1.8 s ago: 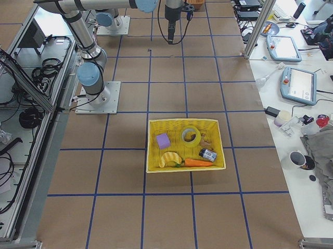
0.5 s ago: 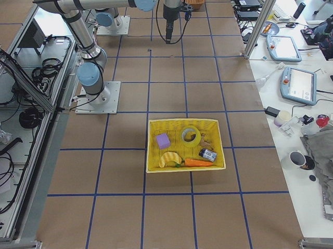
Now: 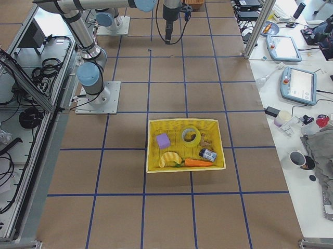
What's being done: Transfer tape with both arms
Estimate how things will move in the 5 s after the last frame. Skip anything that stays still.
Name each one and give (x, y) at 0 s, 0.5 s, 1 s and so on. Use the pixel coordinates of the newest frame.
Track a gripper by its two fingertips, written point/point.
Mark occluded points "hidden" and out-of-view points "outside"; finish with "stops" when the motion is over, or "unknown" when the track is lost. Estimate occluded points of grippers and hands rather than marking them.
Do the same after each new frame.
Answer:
yellow tape roll: (191, 136) (191, 136) (191, 136) (191, 136) (191, 136) (191, 136) (191, 136) (191, 136) (191, 136) (191, 135) (193, 125)
left gripper: (167, 44)/(168, 42) (167, 44)/(168, 42) (169, 45)/(170, 43) (174, 55)/(175, 53) (182, 87)/(184, 85) (188, 112)/(190, 110) (190, 124)/(194, 121) (193, 135)/(197, 132) (195, 143)/(199, 139) (195, 142)/(198, 139) (196, 131)/(198, 129)

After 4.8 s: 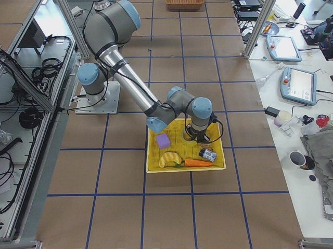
yellow tape roll: (191, 135) (195, 109) (198, 84) (200, 63) (198, 57) (196, 52) (192, 55) stops
left gripper: (196, 142)/(198, 139) (197, 116)/(198, 114) (198, 91)/(199, 88) (197, 70)/(199, 68) (194, 63)/(196, 61) (191, 56)/(193, 54) (187, 59)/(190, 57) (187, 56)/(190, 54) (187, 53)/(191, 50) (182, 49)/(184, 46) (177, 45)/(178, 42)

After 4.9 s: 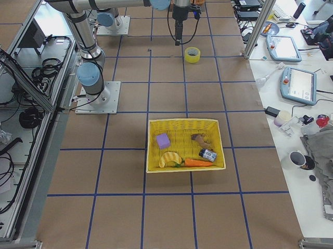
yellow tape roll: (192, 55) (192, 55) (192, 55) (192, 55) (192, 55) (196, 37) (200, 16) (202, 4) hidden hidden hidden
right gripper: outside outside (175, 31)/(175, 27) (182, 40)/(182, 37) (191, 52)/(191, 48) (195, 35)/(195, 32) (198, 14)/(198, 12) (200, 2)/(200, 1) outside outside outside

